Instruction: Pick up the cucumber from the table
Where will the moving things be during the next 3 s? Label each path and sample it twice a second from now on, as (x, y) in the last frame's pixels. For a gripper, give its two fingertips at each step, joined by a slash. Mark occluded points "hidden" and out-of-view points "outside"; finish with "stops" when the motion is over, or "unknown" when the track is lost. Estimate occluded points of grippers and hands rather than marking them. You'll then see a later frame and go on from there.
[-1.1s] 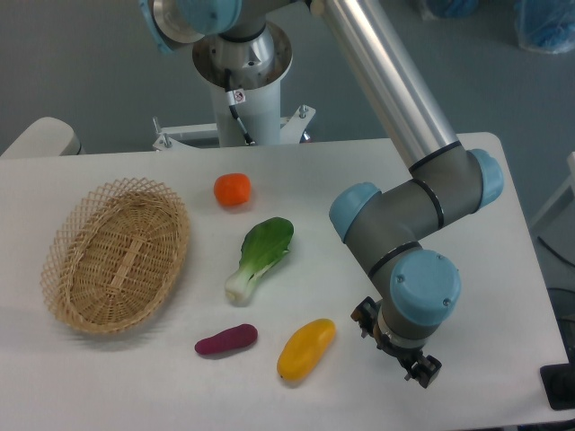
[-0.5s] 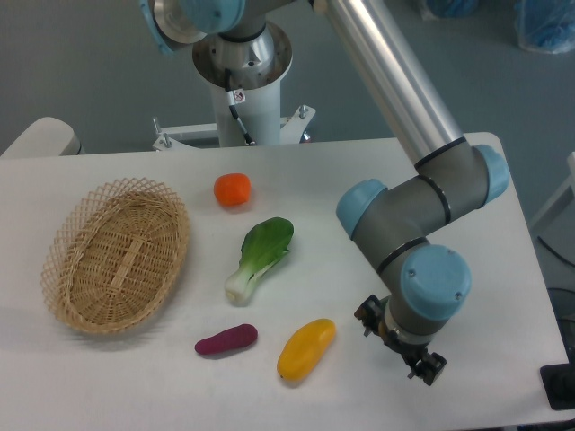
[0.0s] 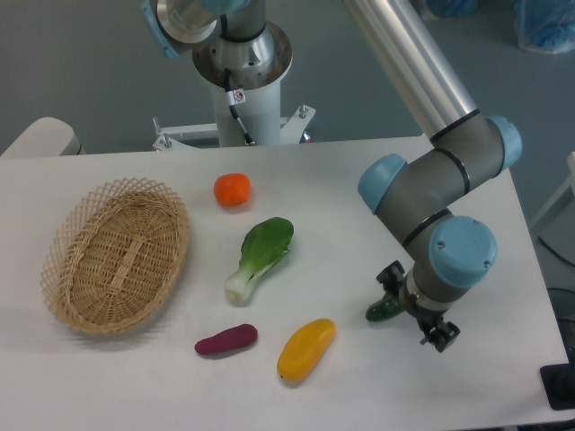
dark green cucumber: (399, 303) (399, 303) (399, 303) (401, 303) (405, 305) (416, 321) (418, 343)
gripper: (421, 338)/(388, 297) (422, 329)/(390, 290) (409, 325)/(377, 289) (403, 314)/(389, 298) (404, 310)/(397, 302) (413, 326)/(405, 318) (411, 350)/(401, 342)

